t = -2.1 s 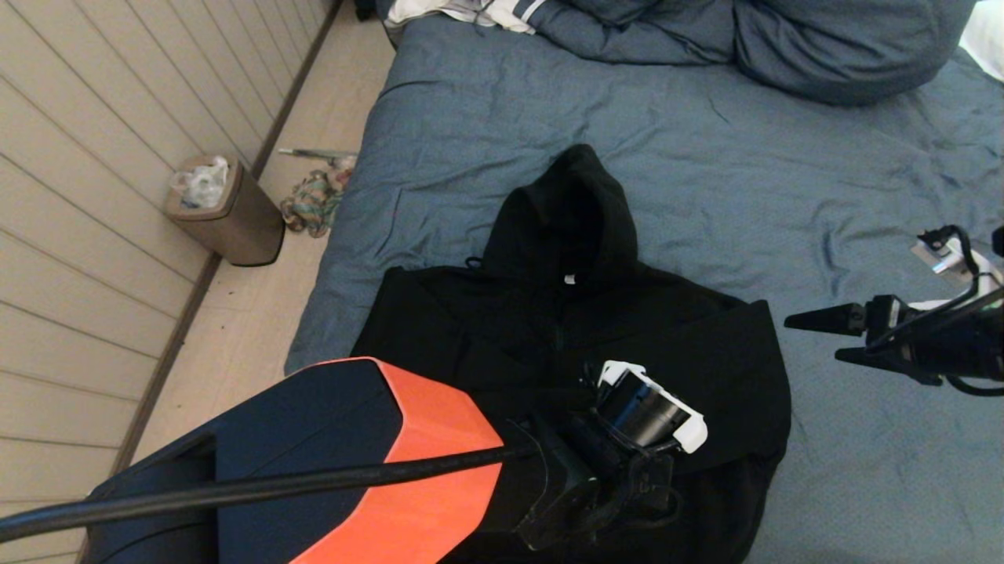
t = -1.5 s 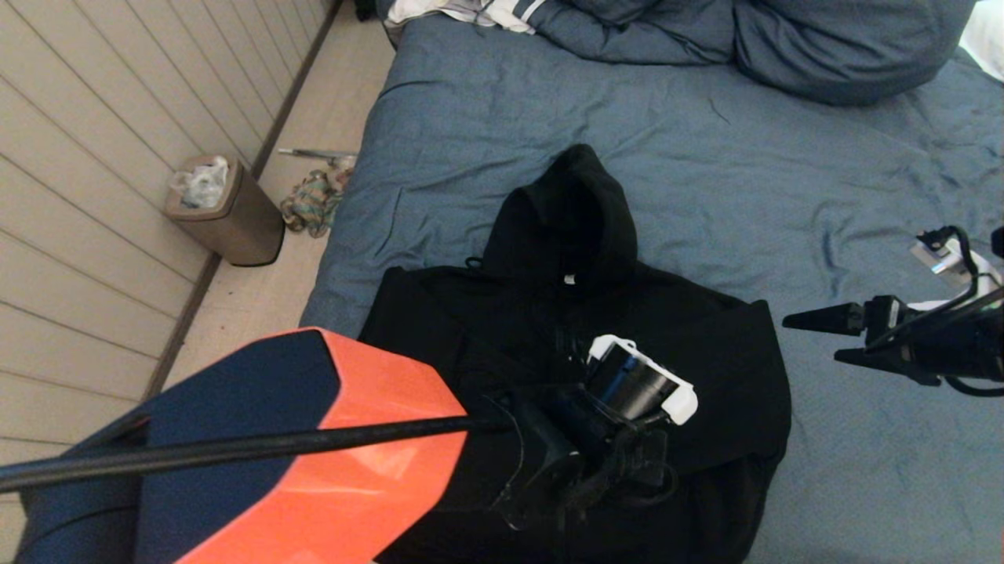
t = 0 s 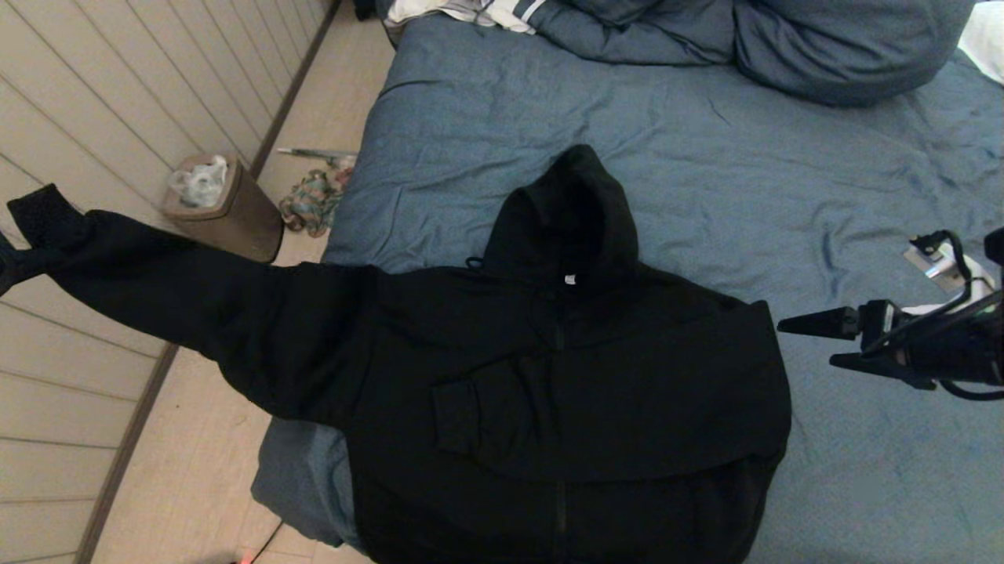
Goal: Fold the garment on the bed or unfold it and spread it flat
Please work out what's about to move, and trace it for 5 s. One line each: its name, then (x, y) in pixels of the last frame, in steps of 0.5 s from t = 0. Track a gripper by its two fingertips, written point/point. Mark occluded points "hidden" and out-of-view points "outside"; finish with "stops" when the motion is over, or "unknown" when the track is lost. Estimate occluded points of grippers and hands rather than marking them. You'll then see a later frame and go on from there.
black zip-up hoodie: (496, 381) (516, 389) (536, 393) (544, 395) (544, 395) (544, 395) (544, 395) (544, 395) (545, 394) (549, 390) (565, 391)
robot's left gripper: (70, 263)/(72, 262) (36, 286)/(59, 259) (57, 294)/(92, 250) (222, 299)/(253, 250) (250, 308)/(273, 269) (246, 293)/(247, 292) (250, 301)/(250, 300) (253, 305)/(253, 304) stops
robot's right gripper: (788, 327)/(841, 359) (797, 334)/(834, 355) (797, 350)/(798, 351) (667, 363)/(683, 366) (486, 391)/(540, 374) (453, 427)/(518, 395) (456, 444)/(519, 408) (485, 427)/(492, 423) (521, 366)/(524, 365) (763, 276)/(767, 276) (978, 286)/(983, 287)

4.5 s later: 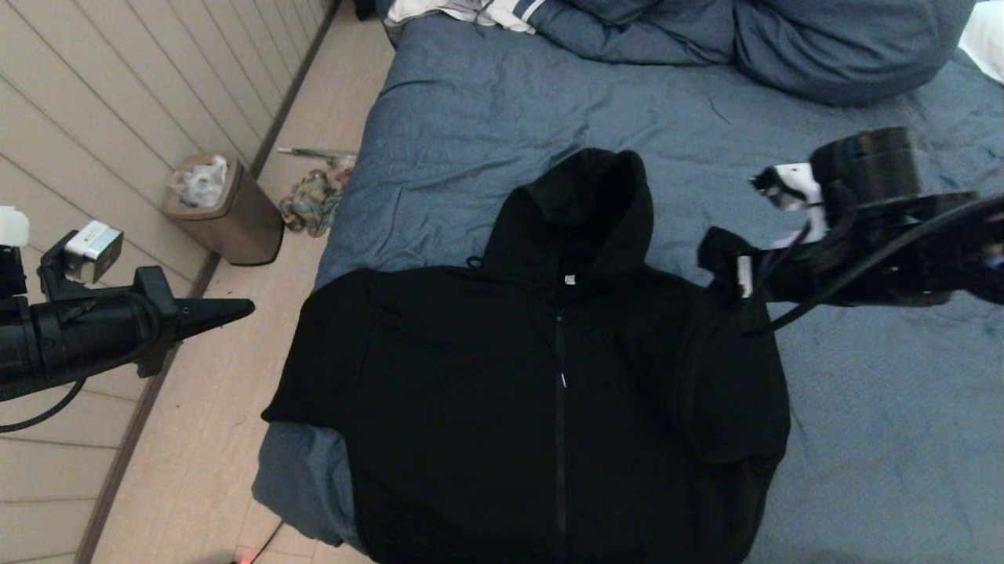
black zip-up hoodie: (547, 390) (564, 391) (580, 393) (589, 393) stops
robot's left gripper: (255, 307)/(256, 306) (256, 312)/(256, 311) (258, 315)/(259, 314) (263, 319)/(264, 318) (267, 321)/(268, 320) (257, 316)/(258, 315) (268, 324)/(269, 323) (274, 330)/(275, 329) (278, 333)/(279, 332) (271, 318)/(271, 317) (146, 308)/(147, 307)
robot's right gripper: (744, 277)/(748, 277) (970, 286)/(975, 287) outside outside outside outside (963, 362)/(966, 362) (939, 381)/(941, 381) outside outside outside

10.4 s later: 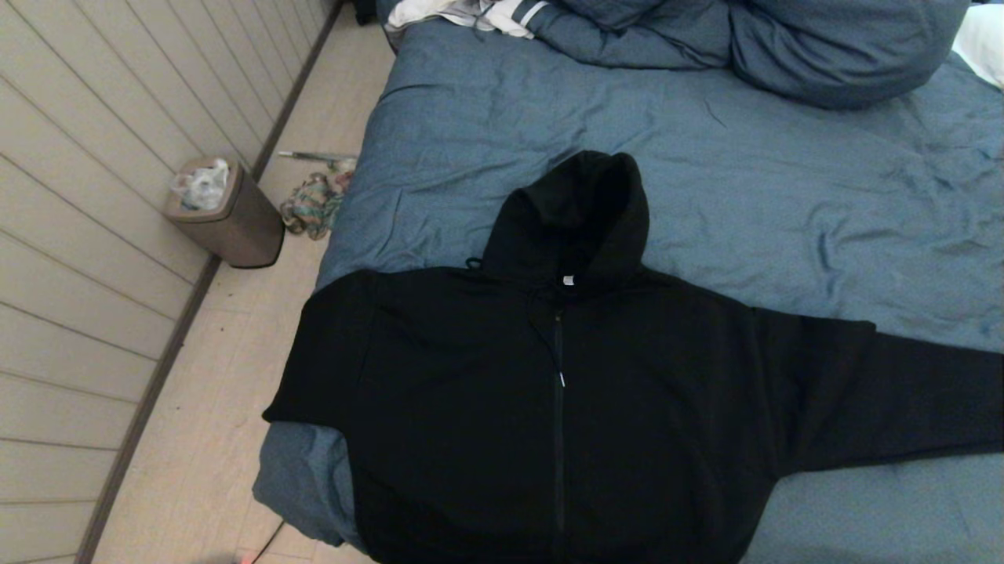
robot's right gripper: outside outside outside outside outside outside outside outside outside outside (979, 345)/(982, 346)

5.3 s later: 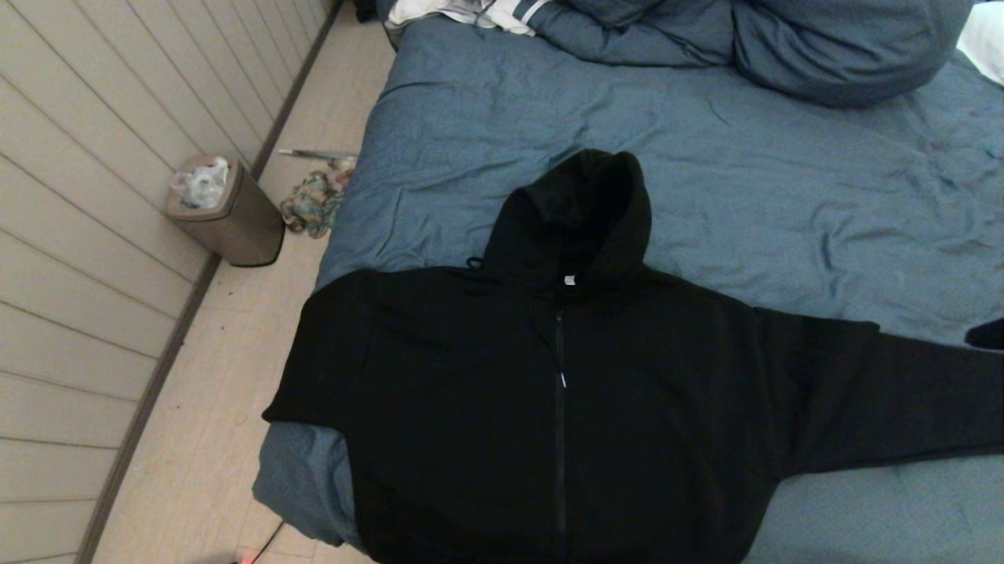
black zip-up hoodie: (591, 395) (591, 395) (591, 395) (591, 395) (591, 395) (591, 395) (591, 395) (583, 388) (571, 387) (558, 389) (544, 392)
robot's right gripper: (975, 338)/(978, 340) outside outside outside (982, 410)/outside (998, 410)/(1001, 411) outside (965, 243)/(968, 245) (724, 151)/(727, 153) (590, 208)/(594, 208) (573, 262)/(576, 262)

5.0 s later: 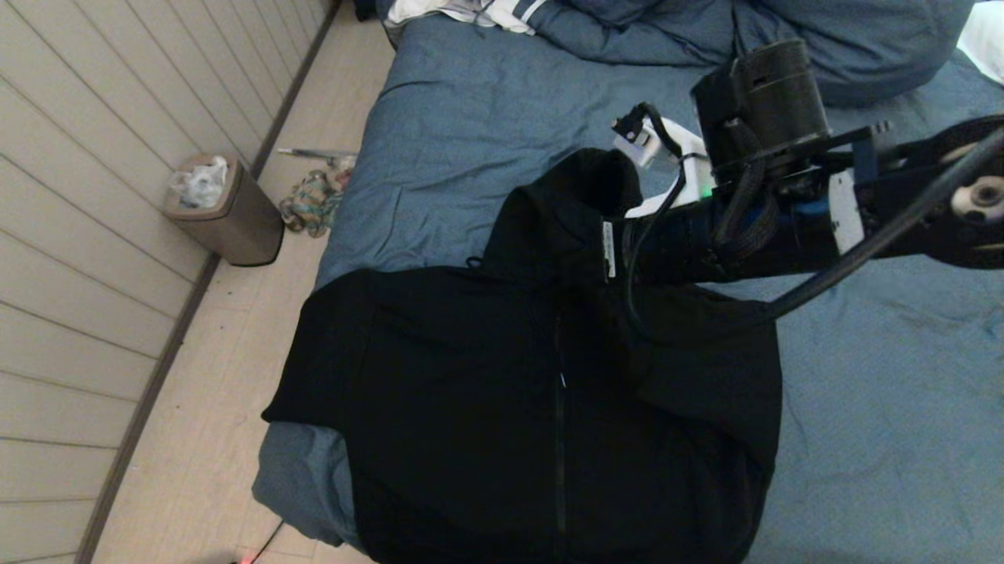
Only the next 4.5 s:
robot's left gripper: outside outside outside outside (38, 403)/(40, 402) (230, 273)/(231, 272) (248, 305)/(249, 304) (262, 315)/(263, 314) (305, 297)/(306, 296) (307, 285)/(308, 284)
robot's right gripper: (573, 262)/(576, 262) (517, 288)/(562, 280) (567, 256)/(605, 256) (753, 329)/(755, 329) (826, 362)/(827, 363) (817, 374)/(819, 375) (881, 361)/(883, 363) (930, 334)/(933, 336) (937, 312)/(940, 314) (888, 279)/(891, 280)

